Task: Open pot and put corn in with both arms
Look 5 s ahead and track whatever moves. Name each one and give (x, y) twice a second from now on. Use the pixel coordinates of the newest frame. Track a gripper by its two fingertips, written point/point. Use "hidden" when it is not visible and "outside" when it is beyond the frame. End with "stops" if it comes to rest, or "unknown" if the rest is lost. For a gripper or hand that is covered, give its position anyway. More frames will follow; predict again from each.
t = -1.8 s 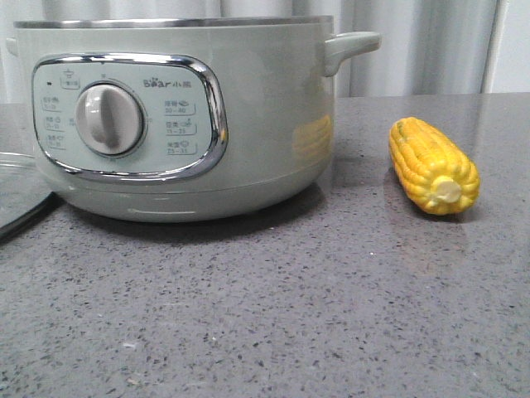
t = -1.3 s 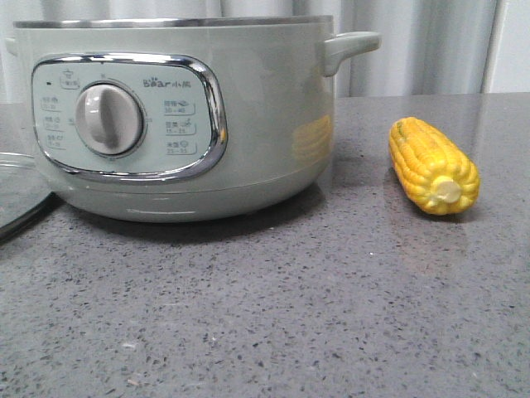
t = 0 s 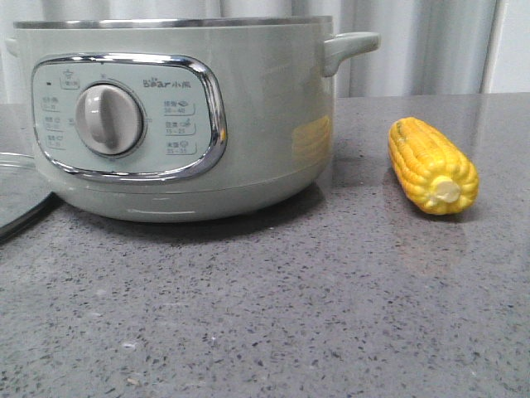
yellow corn cob: (431, 167) (431, 167) (429, 167) (455, 121) (482, 75) hidden (208, 7) hidden hidden hidden hidden
right gripper: outside (444, 83)/(523, 99) (402, 155)/(480, 177) (440, 111)/(502, 128) (479, 67)/(525, 80) outside (178, 0)/(247, 8) (173, 0)/(247, 8) (170, 0)/(247, 7) outside outside

